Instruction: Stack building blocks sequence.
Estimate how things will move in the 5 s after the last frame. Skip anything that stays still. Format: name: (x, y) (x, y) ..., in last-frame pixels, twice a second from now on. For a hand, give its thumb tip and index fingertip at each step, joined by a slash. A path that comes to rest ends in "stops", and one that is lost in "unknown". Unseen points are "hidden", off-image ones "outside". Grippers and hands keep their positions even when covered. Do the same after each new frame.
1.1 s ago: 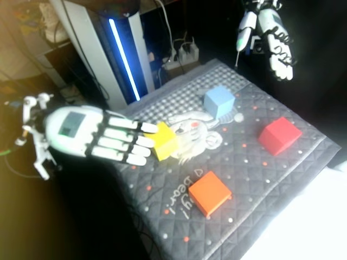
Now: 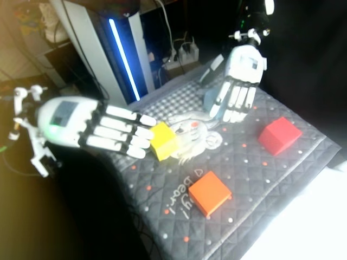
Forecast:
light blue cube: (219, 102) (246, 103) (273, 104) (289, 107) (291, 112) (292, 118) (293, 121) stops
left robot hand: (120, 127)/(156, 122) (120, 128)/(155, 124) (120, 128)/(155, 126) (121, 129)/(155, 128) (121, 129)/(155, 127) (121, 129)/(155, 127) (121, 129)/(156, 126) (121, 128)/(156, 125) (121, 128)/(156, 125) (141, 123)/(178, 114) (153, 123)/(192, 116)
right robot hand: (202, 83)/(212, 116) (227, 88)/(244, 118) (252, 94)/(276, 120) (268, 99)/(296, 124) (269, 104)/(298, 130) (270, 109)/(300, 136) (266, 108)/(302, 134) (253, 96)/(305, 118) (241, 84)/(309, 103) (229, 69)/(288, 76) (221, 60)/(275, 60)

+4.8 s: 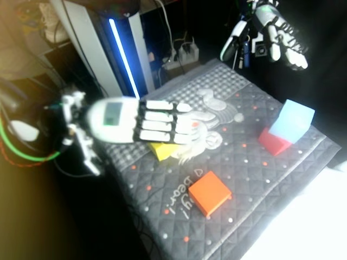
yellow cube: (162, 141) hidden hidden hidden hidden hidden hidden hidden hidden (215, 187) (215, 187)
left robot hand: (153, 120)/(191, 108) (153, 128)/(192, 129) (154, 132)/(186, 137) (178, 140)/(208, 144) (217, 152)/(252, 157) (214, 159)/(248, 166) (211, 166)/(245, 174) (209, 169)/(251, 182) (209, 162)/(259, 163) (189, 132)/(244, 116) (160, 95)/(215, 63)
right robot hand: (222, 60)/(276, 60) (220, 61)/(272, 61) (220, 61)/(271, 63) (221, 62)/(271, 67) (222, 64)/(270, 71) (221, 65)/(268, 72) (219, 65)/(266, 73) (219, 65)/(265, 73) (219, 65)/(265, 73) (219, 63)/(268, 68) (220, 61)/(274, 62)

